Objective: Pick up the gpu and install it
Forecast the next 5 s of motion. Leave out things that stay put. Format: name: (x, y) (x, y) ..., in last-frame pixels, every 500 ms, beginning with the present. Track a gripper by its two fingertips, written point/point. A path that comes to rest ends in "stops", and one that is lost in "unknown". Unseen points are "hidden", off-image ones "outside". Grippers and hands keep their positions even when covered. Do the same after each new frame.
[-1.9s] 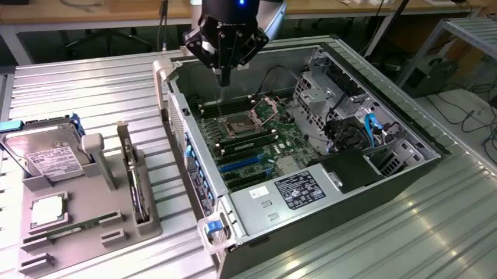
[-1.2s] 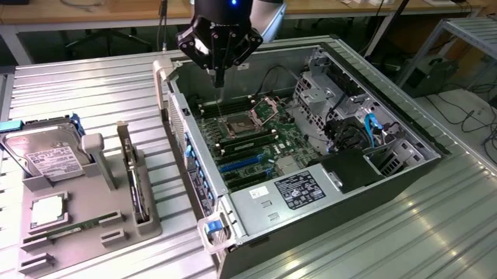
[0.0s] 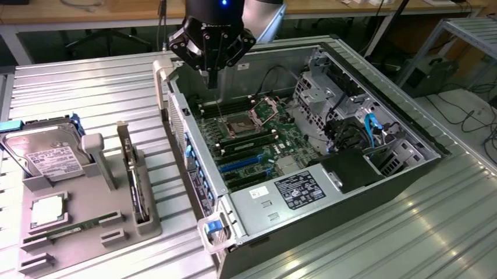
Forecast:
gripper: (211, 85)/(211, 85) (208, 86)/(208, 86) (206, 87)/(205, 87) (203, 87)/(202, 87) (200, 88)/(200, 88) (198, 88)/(198, 88) (196, 88)/(196, 88) (194, 89)/(194, 89) (192, 89)/(192, 89) (190, 89)/(190, 89) (188, 90)/(187, 90)

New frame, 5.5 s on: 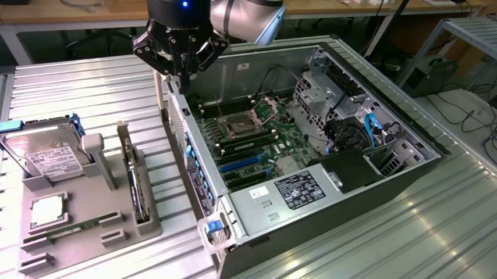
gripper: (185, 90)/(185, 90) (183, 91)/(182, 91) (180, 92)/(179, 92) (176, 93)/(176, 93) (172, 94)/(172, 94) (169, 94)/(169, 94) (166, 95)/(165, 95) (163, 96)/(163, 96) (160, 97)/(159, 97) (156, 98)/(156, 98) (153, 99)/(152, 99)

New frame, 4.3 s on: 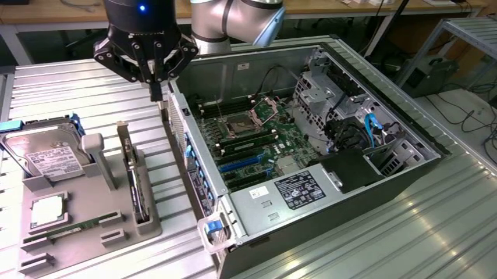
gripper: (158, 97)/(157, 97) (154, 98)/(154, 98) (150, 99)/(150, 99) (147, 100)/(146, 100) (143, 101)/(142, 101) (138, 102)/(138, 102) (132, 104)/(132, 104) (127, 105)/(127, 105) (123, 106)/(123, 106) (118, 107)/(118, 107) (113, 108)/(112, 108)

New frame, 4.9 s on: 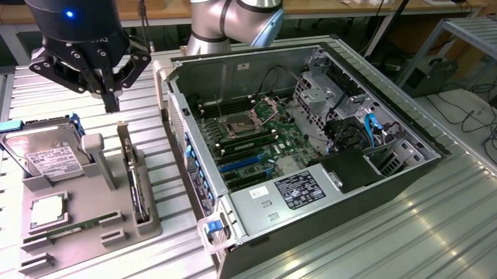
gripper: (114, 108)/(113, 108) (108, 109)/(107, 109) (104, 111)/(104, 111) (105, 118)/(104, 118) (105, 121)/(104, 121) (105, 121)/(104, 121) (105, 121)/(104, 121) (110, 120)/(100, 122) (119, 118)/(89, 122) (126, 116)/(81, 122) (128, 115)/(78, 123)

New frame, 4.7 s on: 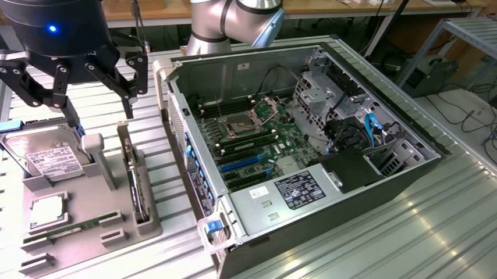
gripper: (128, 115)/(78, 122) (128, 116)/(78, 124) (128, 118)/(79, 126) (129, 119)/(80, 127) (129, 120)/(80, 128) (129, 122)/(81, 130) (130, 123)/(82, 131) (130, 124)/(82, 133) (130, 125)/(83, 134) stops

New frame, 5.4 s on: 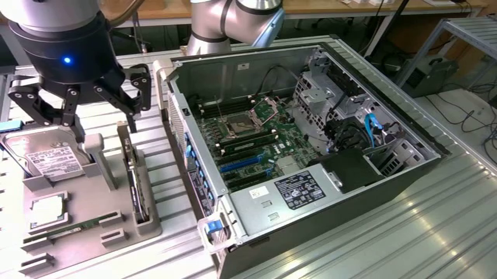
gripper: (131, 129)/(85, 138) (132, 131)/(85, 139) (132, 132)/(86, 140) (133, 134)/(87, 143) (133, 136)/(88, 145) (134, 138)/(88, 147) (134, 140)/(89, 148) (135, 141)/(89, 150) (135, 143)/(90, 152) stops

